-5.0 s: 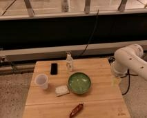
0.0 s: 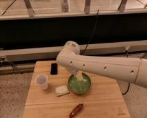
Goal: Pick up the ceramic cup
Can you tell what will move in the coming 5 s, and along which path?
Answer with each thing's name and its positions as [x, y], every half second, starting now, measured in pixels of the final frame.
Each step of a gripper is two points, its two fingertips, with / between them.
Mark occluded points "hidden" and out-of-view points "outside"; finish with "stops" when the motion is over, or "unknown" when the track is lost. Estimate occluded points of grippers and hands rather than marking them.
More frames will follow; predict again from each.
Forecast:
robot's right gripper: [80, 79]/[67, 67] [74, 79]/[60, 70] [70, 80]/[55, 73] [66, 82]/[51, 76] [63, 84]/[48, 80] [62, 86]/[46, 83] [62, 85]/[46, 82] [62, 81]/[47, 78] [59, 78]/[43, 75] [55, 81]/[39, 78] [55, 84]/[39, 82]

